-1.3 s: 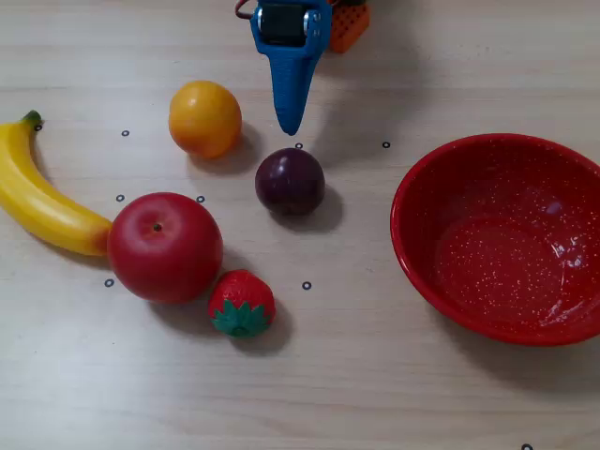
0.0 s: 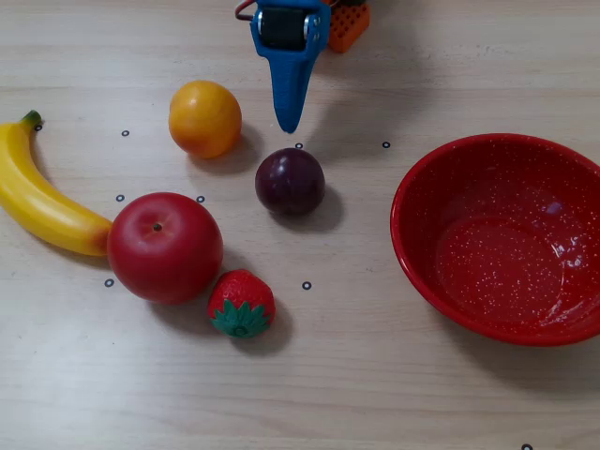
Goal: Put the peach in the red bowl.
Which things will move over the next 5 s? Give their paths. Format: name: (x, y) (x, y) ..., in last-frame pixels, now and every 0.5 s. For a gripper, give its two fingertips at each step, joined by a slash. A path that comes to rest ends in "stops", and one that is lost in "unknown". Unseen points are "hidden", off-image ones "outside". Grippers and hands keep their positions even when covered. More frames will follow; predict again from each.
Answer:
yellow-orange peach: (205, 119) (205, 119) (205, 119) (205, 119) (205, 119) (205, 119) (206, 118) (183, 102) (272, 62) (517, 68) (514, 223)
blue robot gripper: (289, 132)/(290, 128) (218, 63)/(223, 62) (169, 104)/(182, 49) (193, 123)/(196, 60) (212, 143)/(206, 74) (209, 164)/(201, 95) (214, 163)/(203, 99) (185, 146)/(183, 83) (287, 102)/(265, 50) (571, 97)/(487, 65) (569, 250)/(487, 190)

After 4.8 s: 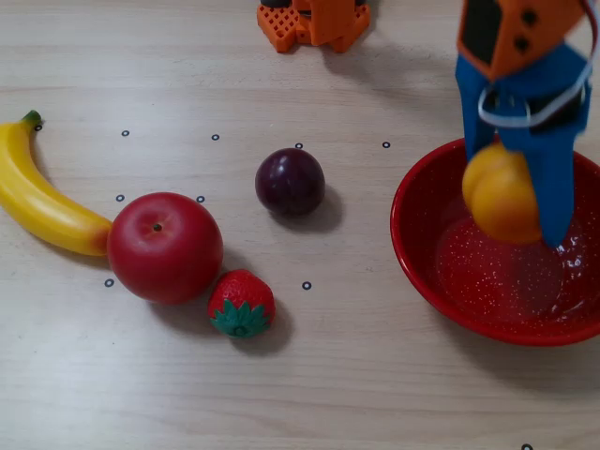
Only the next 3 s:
yellow-orange peach: (513, 192) (515, 270) (501, 263) (498, 253) (499, 253) stops
blue robot gripper: (554, 246)/(484, 184) (592, 257)/(492, 199) (515, 171)/(464, 141) (379, 58)/(374, 54) (300, 48)/(301, 44) (302, 112)/(302, 108) (305, 127)/(305, 123)

